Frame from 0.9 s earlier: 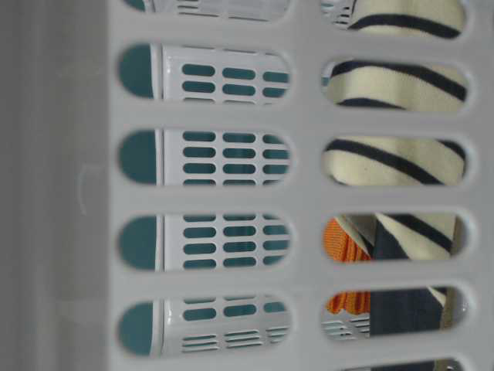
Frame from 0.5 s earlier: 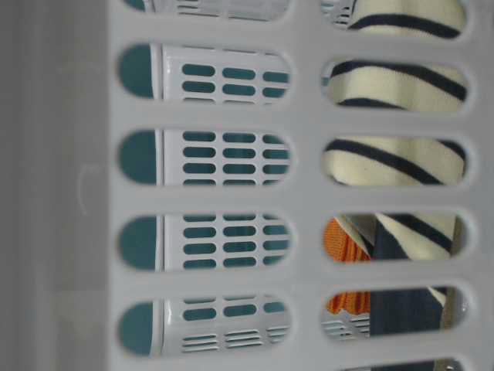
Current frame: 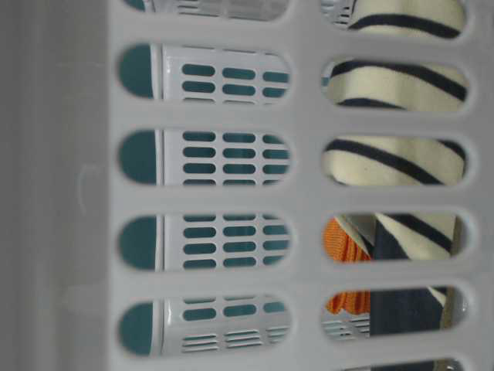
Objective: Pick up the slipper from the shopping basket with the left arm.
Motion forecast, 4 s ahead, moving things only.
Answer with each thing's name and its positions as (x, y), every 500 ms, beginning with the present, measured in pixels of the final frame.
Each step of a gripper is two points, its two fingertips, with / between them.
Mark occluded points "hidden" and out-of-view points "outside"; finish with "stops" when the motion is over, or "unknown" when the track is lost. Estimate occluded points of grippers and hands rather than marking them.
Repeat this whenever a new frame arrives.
cream and navy striped slipper: (400, 182) (400, 182) (403, 183) (405, 184) hidden hidden hidden hidden (96, 197)
black robot gripper: outside (233, 170)/(230, 153) (314, 161)/(306, 137) (396, 151)/(383, 120) outside outside outside outside outside

